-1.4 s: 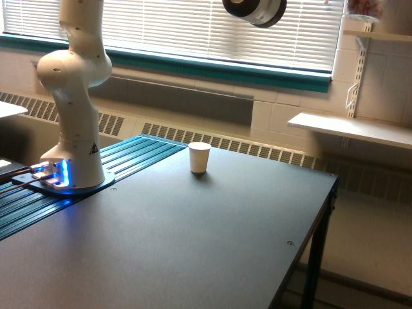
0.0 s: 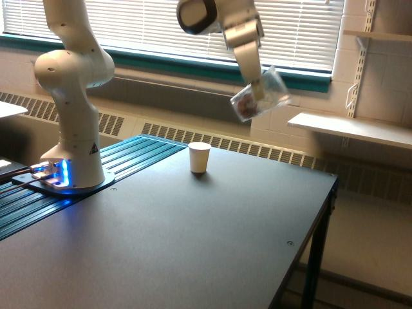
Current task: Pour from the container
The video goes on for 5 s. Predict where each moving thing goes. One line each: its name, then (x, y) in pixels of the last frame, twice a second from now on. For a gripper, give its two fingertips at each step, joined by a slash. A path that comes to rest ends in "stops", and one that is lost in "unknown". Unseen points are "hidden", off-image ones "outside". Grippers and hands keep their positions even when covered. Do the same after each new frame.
clear plastic container: (260, 95) (229, 107) (198, 108) (185, 111) (181, 121) (182, 125) (181, 123) (180, 121) stops
small red round pieces: (247, 106) (218, 114) (188, 113) (175, 115) (171, 125) (172, 127) (174, 126) (182, 130) (189, 134) hidden hidden
gripper: (262, 98)/(263, 97) (233, 110)/(232, 109) (200, 108)/(199, 107) (186, 110)/(186, 108) (183, 123)/(182, 121) (184, 126)/(184, 124) (184, 123)/(183, 121) (179, 121)/(179, 119) stops

